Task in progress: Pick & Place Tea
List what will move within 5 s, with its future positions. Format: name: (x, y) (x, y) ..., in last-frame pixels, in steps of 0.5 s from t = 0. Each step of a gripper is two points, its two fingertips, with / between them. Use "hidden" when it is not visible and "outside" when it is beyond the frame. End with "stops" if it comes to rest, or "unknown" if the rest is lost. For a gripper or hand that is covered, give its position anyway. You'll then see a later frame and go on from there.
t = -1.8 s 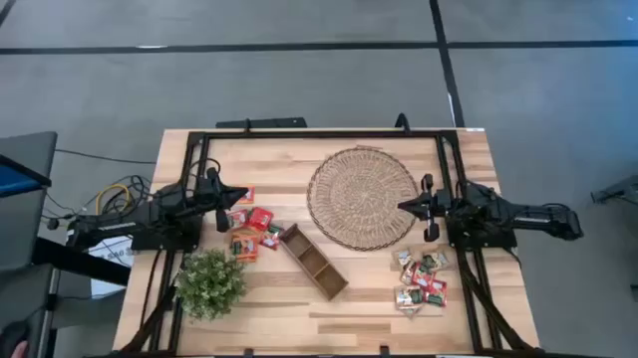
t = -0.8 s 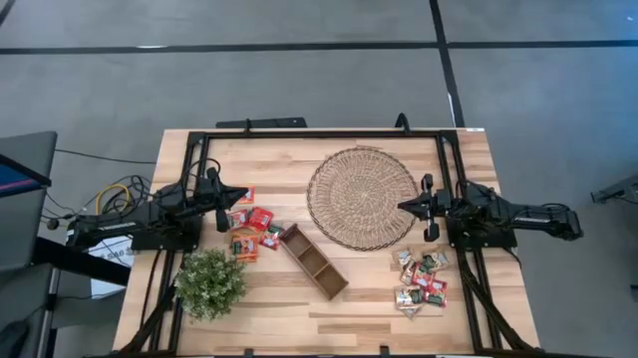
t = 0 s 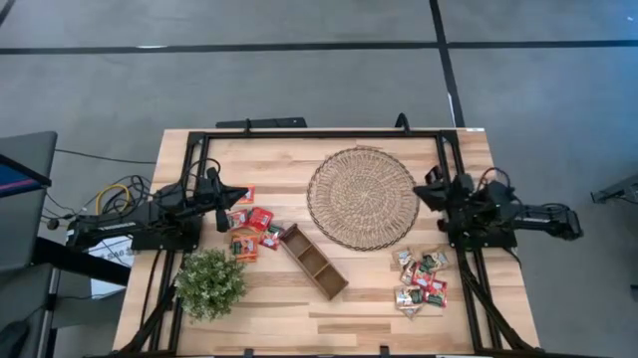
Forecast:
wooden compartment box: (313, 262) (313, 262) (313, 262) (314, 261) (320, 259) (332, 247) (357, 209) (367, 198) (368, 197) stops
robot's right gripper: (412, 190)/(412, 190) (378, 215)/(378, 215) (322, 233)/(323, 227) (317, 252)/(323, 238) (322, 252)/(324, 246) (329, 237)/(329, 236) (361, 189)/(361, 187) (367, 188)/(367, 187) (367, 184)/(369, 177) (365, 208)/(369, 194) (399, 300)/(401, 288)

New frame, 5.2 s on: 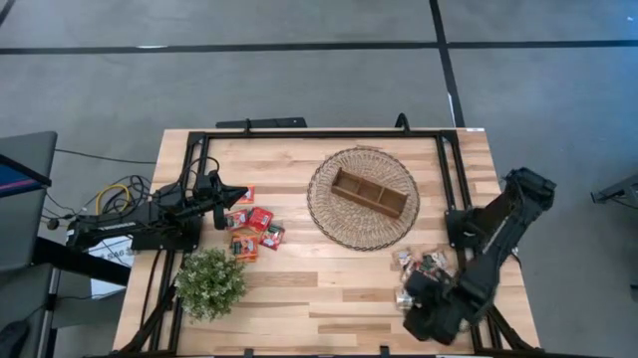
beige tea packet: (409, 296) (409, 296) (407, 297) (400, 298) (392, 301) (384, 303) (380, 303) stops
robot's left gripper: (248, 190)/(248, 190) (247, 188)/(247, 188) (247, 188)/(247, 188) (247, 188)/(247, 188) (247, 188)/(247, 188) (247, 188)/(247, 188) (244, 194)/(244, 194) (274, 206)/(274, 206) (310, 269)/(310, 269) (335, 305)/(335, 305) (346, 302)/(346, 302)
robot's right gripper: (411, 312)/(417, 302) (413, 305)/(422, 302) (415, 303)/(423, 301) (411, 299)/(414, 298) (400, 298)/(400, 298) (388, 295)/(388, 295) (388, 295)/(388, 295) (384, 292)/(384, 292) (384, 293)/(384, 292) (380, 291)/(385, 283) (374, 299)/(378, 291)

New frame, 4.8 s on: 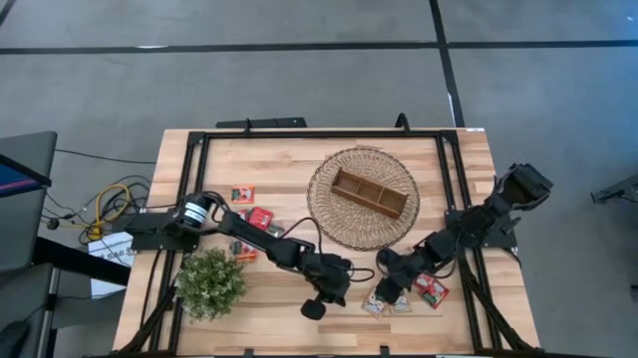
beige tea packet: (376, 302) (375, 304) (372, 304) (367, 300) (366, 298) (378, 289) hidden hidden hidden hidden (379, 279)
robot's left gripper: (344, 306)/(344, 306) (346, 300)/(346, 300) (347, 293)/(347, 293) (355, 284)/(353, 292) (359, 278)/(357, 290) (358, 286)/(355, 298) (368, 275)/(365, 288) (371, 278)/(368, 291) (371, 280)/(371, 281) (368, 280)/(368, 280) (368, 275)/(368, 275)
robot's right gripper: (377, 295)/(383, 287) (374, 299)/(377, 293) (371, 292)/(371, 292) (370, 288)/(370, 288) (368, 288)/(368, 288) (375, 280)/(375, 280) (375, 277)/(375, 277) (376, 280)/(376, 280) (375, 280)/(375, 280) (381, 293)/(384, 280) (383, 288)/(386, 275)

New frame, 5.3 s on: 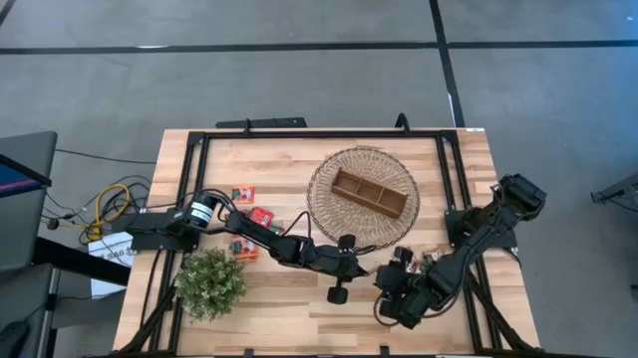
beige tea packet: (379, 278) (378, 278) hidden hidden hidden hidden hidden hidden hidden (372, 184) (372, 184)
robot's left gripper: (368, 275)/(368, 275) (366, 275)/(366, 275) (366, 273)/(366, 273) (345, 249)/(345, 257) (325, 257)/(325, 264) stops
robot's right gripper: (376, 284)/(378, 274) (376, 282)/(377, 270) (374, 280)/(374, 275) (382, 256)/(382, 256) (371, 187)/(371, 187) (373, 185)/(373, 185) (372, 185)/(372, 185) (375, 181)/(378, 174) (366, 196)/(370, 185) (384, 275)/(386, 266) (426, 292)/(432, 281)

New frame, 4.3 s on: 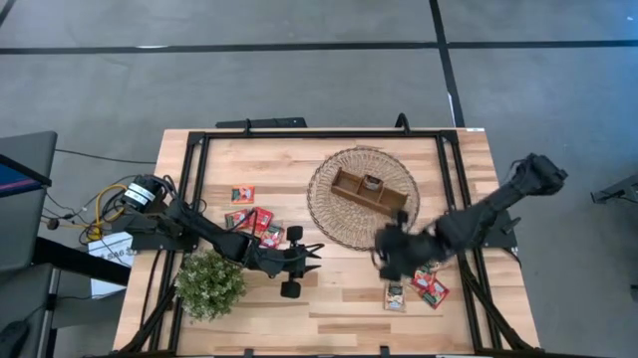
red tea packet: (423, 278) hidden hidden hidden (396, 263) (371, 258) (347, 254) (339, 249) stops
red tea packet: (434, 293) hidden hidden hidden hidden hidden (413, 271) stops
beige tea packet: (411, 273) (409, 273) (407, 273) (403, 270) (392, 262) stops
robot's left gripper: (321, 259)/(321, 265) (322, 260)/(321, 267) (322, 260)/(322, 267) (322, 260)/(322, 267) (322, 260)/(322, 267) (323, 260)/(323, 267) (332, 243)/(332, 252) (329, 239)/(328, 247) (330, 241)/(329, 247) (331, 246)/(331, 246) (336, 237)/(336, 237)
robot's right gripper: (370, 249)/(372, 239) (414, 283)/(418, 274) (428, 293)/(435, 280) (414, 284)/(417, 272) (404, 270)/(405, 265) (396, 267)/(396, 267) (356, 262)/(356, 262) (348, 254)/(348, 254) (347, 252)/(347, 252) (346, 251)/(346, 251) (362, 263)/(363, 257)

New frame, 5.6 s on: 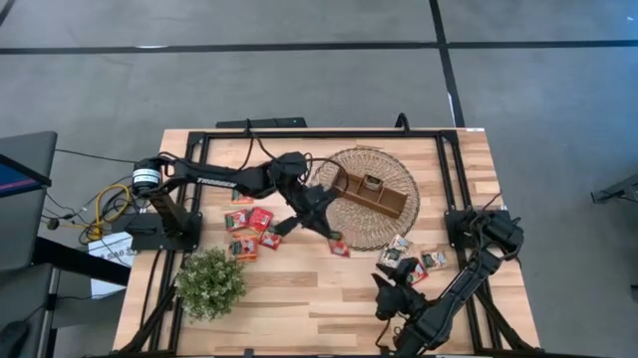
red tea packet: (339, 246) (345, 217) (345, 180) hidden hidden hidden (348, 178) stops
robot's left gripper: (330, 237)/(330, 237) (342, 201)/(342, 201) (347, 174)/(347, 174) (342, 177)/(342, 177) (344, 174)/(344, 174) (345, 169)/(344, 174) (348, 159)/(347, 165) (347, 171)/(347, 171) (339, 167)/(339, 167) (282, 174)/(282, 174) (244, 174)/(249, 181)

